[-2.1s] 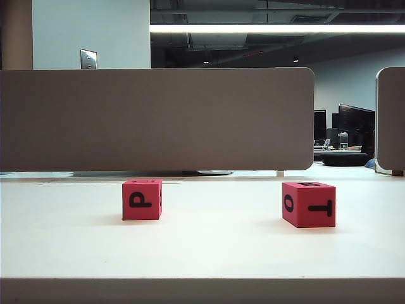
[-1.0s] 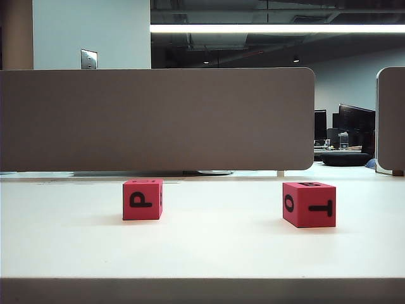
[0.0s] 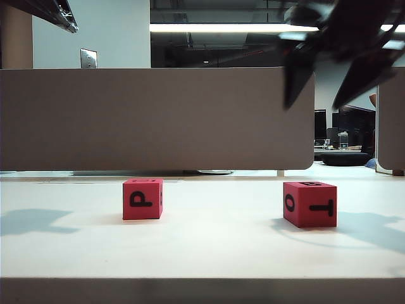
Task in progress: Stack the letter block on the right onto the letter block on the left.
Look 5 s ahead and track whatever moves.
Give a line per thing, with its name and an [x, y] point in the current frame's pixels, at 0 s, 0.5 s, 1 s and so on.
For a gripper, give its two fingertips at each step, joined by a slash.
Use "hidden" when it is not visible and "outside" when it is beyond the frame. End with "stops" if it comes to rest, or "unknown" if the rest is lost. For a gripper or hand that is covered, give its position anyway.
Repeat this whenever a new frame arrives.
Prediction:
red letter block with T, O and B: [309, 205] [309, 205] [309, 205] [310, 203] [256, 139] [189, 110] [149, 138] [148, 151] [147, 165] stops
robot's left gripper: [67, 29]/[67, 29] [55, 7]/[55, 7] outside outside outside outside outside outside outside outside outside
robot's right gripper: [289, 115]/[338, 115] [279, 173]/[334, 173] [280, 200]/[336, 198] [291, 213]/[327, 212] [239, 133]/[268, 139] [170, 117]/[200, 121] [132, 141]/[166, 143] [130, 163]/[165, 165] [112, 168]/[170, 172] [157, 81]/[195, 85] outside

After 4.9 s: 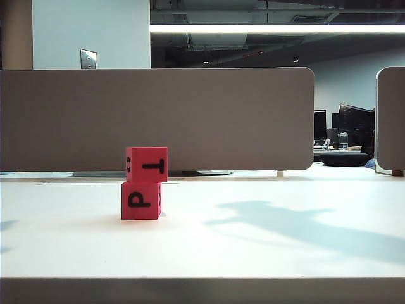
robot's right gripper: outside outside outside outside outside [401, 145]/[402, 145] [394, 143]/[395, 142] [393, 143]/[394, 142] [396, 142]/[397, 142] outside outside

